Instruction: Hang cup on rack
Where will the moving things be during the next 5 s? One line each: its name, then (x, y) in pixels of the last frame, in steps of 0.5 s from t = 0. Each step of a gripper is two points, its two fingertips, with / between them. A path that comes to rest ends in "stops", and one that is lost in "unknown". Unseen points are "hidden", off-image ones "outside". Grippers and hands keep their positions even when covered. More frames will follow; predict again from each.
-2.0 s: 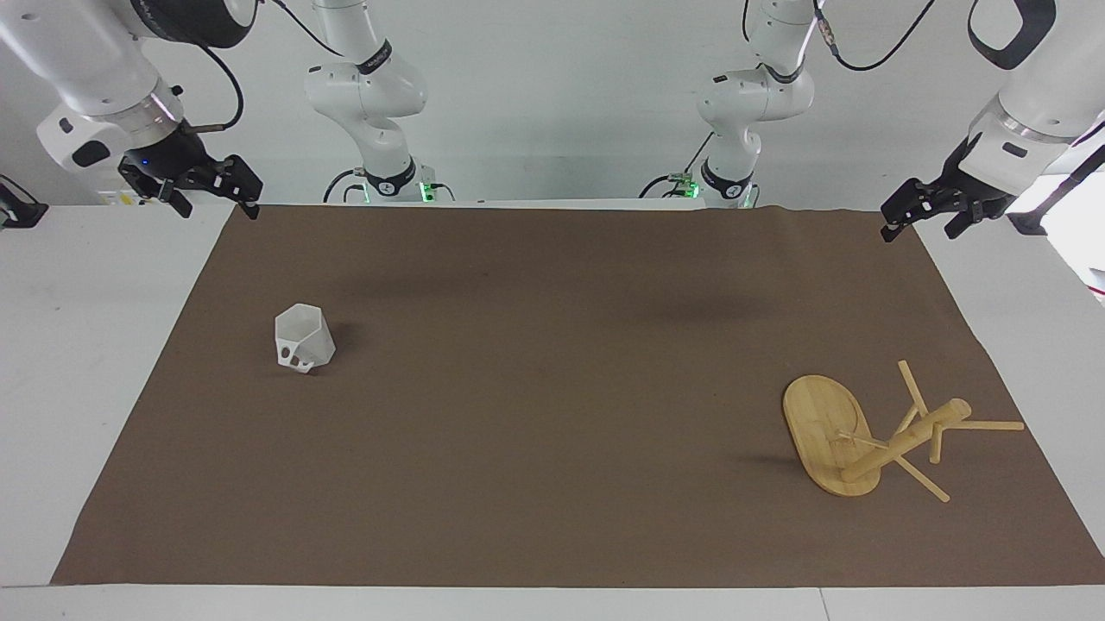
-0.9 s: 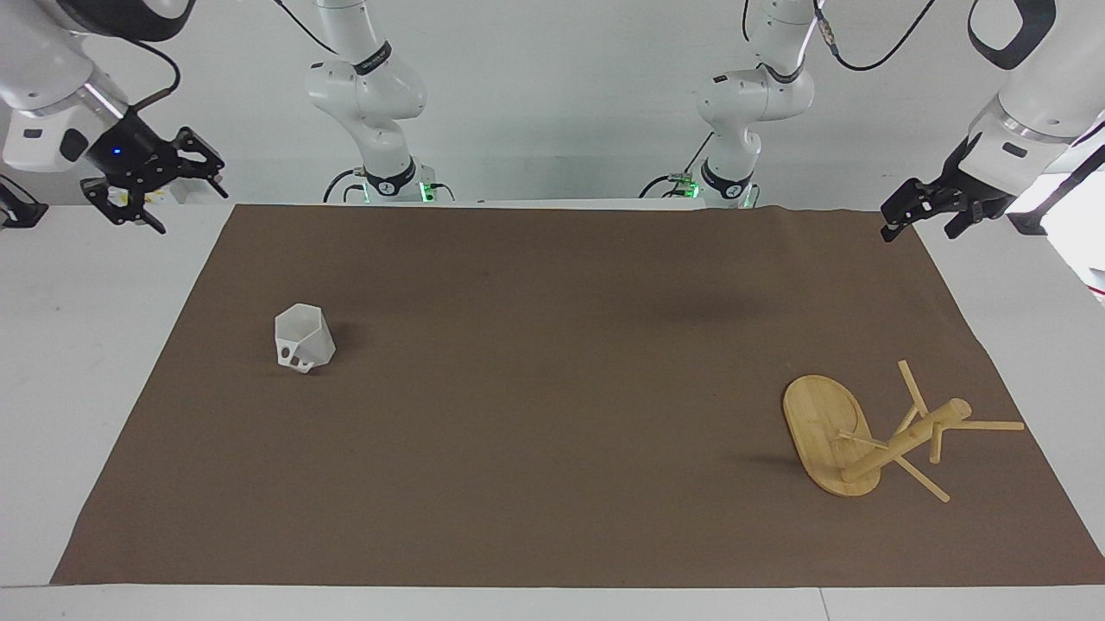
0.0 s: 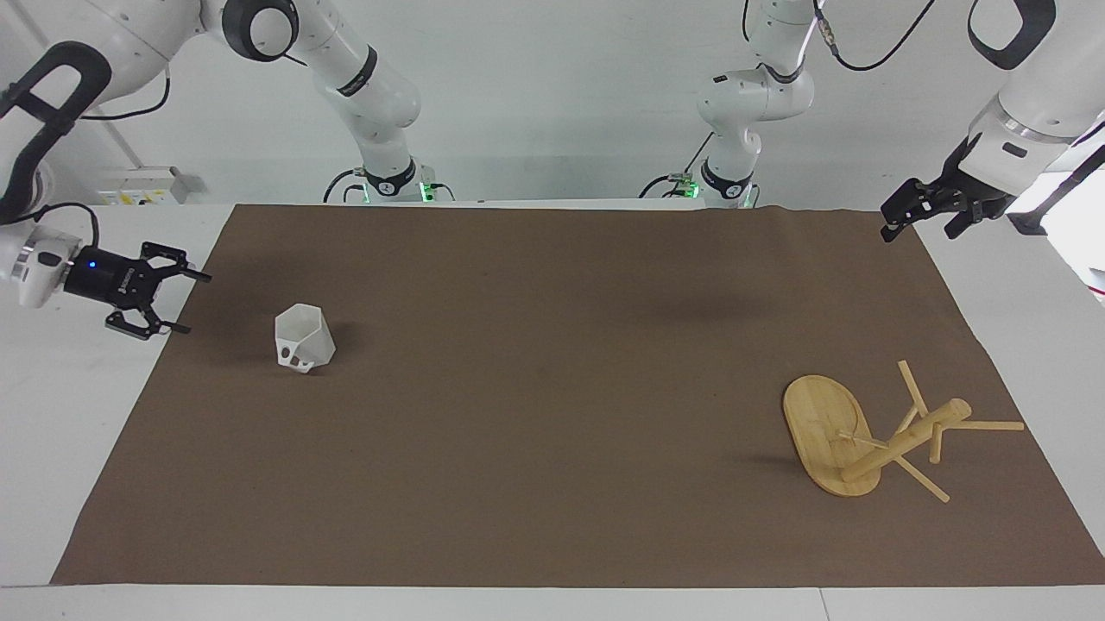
white faceted cup: (304, 338) (304, 338) (304, 338) (305, 337) (307, 336) (309, 335) (323, 336) (368, 339) (463, 341) (535, 336) (565, 330)
robot's left gripper: (891, 236)/(951, 232) (891, 236)/(951, 232) (891, 236)/(951, 232) (891, 236)/(951, 232) (891, 236)/(951, 231) (891, 236)/(951, 231) (891, 236)/(950, 231) (890, 235)/(950, 231) (805, 251)/(864, 243) (662, 245)/(720, 240) (594, 274)/(650, 269)
robot's right gripper: (206, 336)/(222, 291) (268, 361)/(277, 319) (287, 359)/(295, 319) (293, 358)/(302, 318) (306, 357)/(314, 317) (313, 356)/(320, 318) (332, 356)/(336, 325) (371, 358)/(374, 324) (476, 371)/(478, 333) (544, 362)/(546, 323) (568, 355)/(573, 316)

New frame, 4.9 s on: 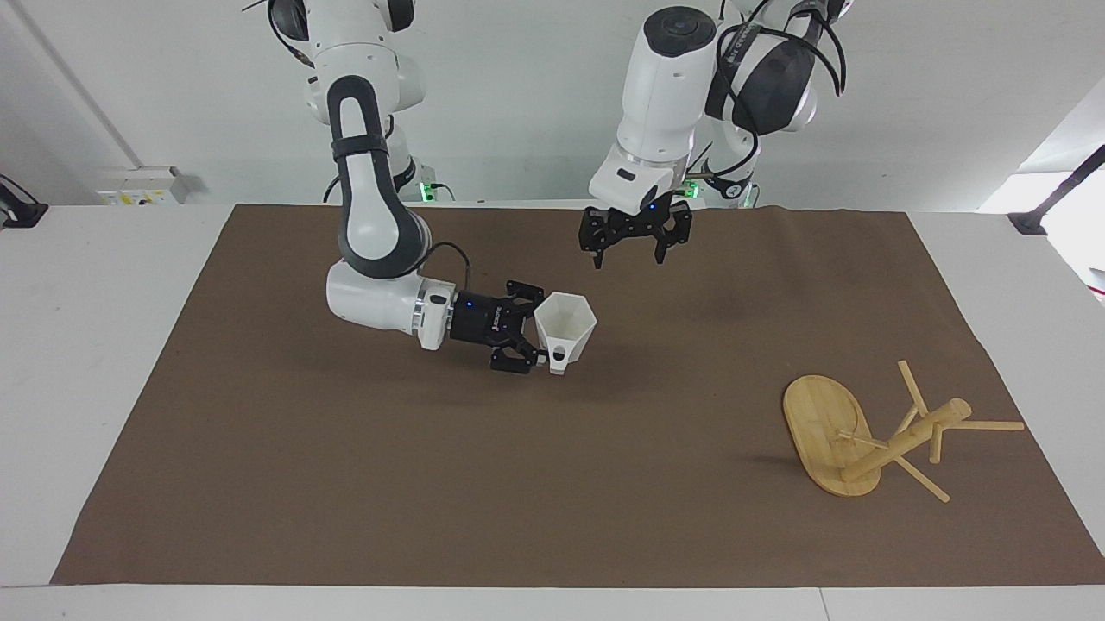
white faceted cup: (565, 330) (568, 331) (568, 332) (566, 336) (564, 339) (561, 340) (592, 354) (648, 374) (679, 381) (715, 381) (753, 391)
robot's left gripper: (602, 264)/(658, 259) (584, 294)/(641, 289) (583, 316)/(639, 310) (572, 323)/(607, 319) (586, 326)/(589, 325) (583, 328)/(586, 327) (603, 339)/(605, 338) (687, 359)/(690, 359) (697, 365)/(699, 365) (735, 365)/(737, 365) (769, 370)/(770, 370)
robot's right gripper: (564, 357)/(569, 318) (568, 357)/(573, 318) (567, 357)/(573, 318) (567, 358)/(572, 319) (563, 362)/(569, 323) (555, 366)/(564, 318) (497, 364)/(505, 315) (368, 341)/(376, 293) (250, 298)/(265, 249) (201, 225)/(239, 178) (207, 208)/(265, 184)

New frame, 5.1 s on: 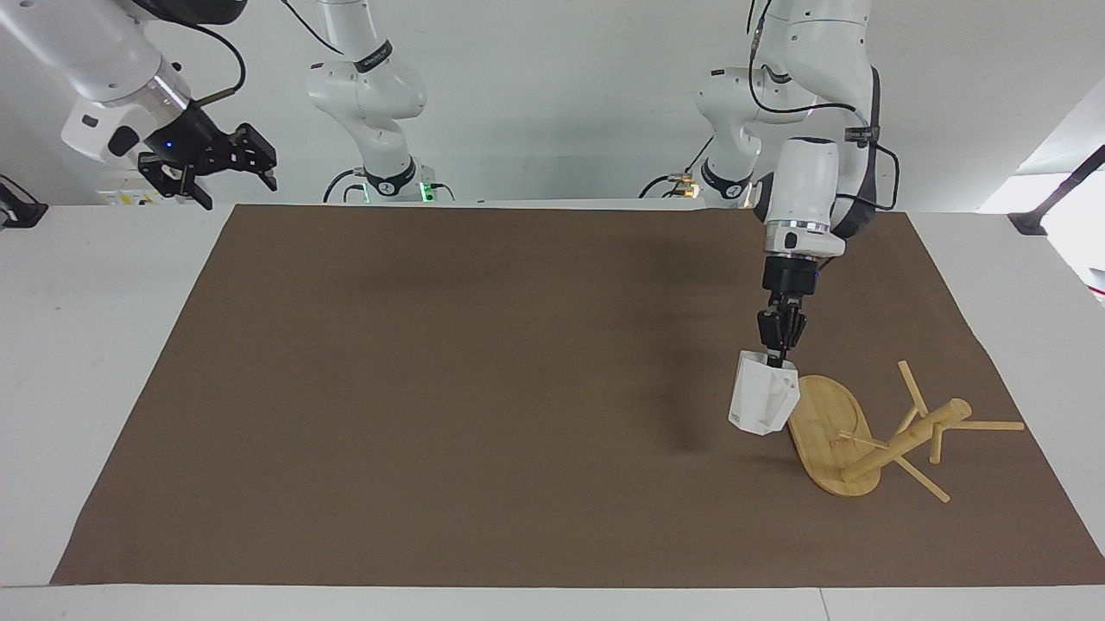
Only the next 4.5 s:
white faceted cup: (761, 393) (796, 415) (809, 426) (827, 430) (845, 441) (848, 456) stops
robot's left gripper: (776, 375)/(777, 375) (806, 395)/(807, 395) (818, 404)/(819, 404) (832, 406)/(832, 406) (850, 409)/(851, 407) (851, 413)/(854, 406) (858, 400)/(861, 390) (854, 365)/(860, 346) (838, 323)/(864, 298) (853, 278)/(904, 261)
robot's right gripper: (211, 204)/(271, 187) (204, 198)/(264, 189) (213, 197)/(275, 196) (228, 206)/(291, 205) (223, 204)/(286, 203) (219, 204)/(282, 203) (196, 200)/(257, 202) stops

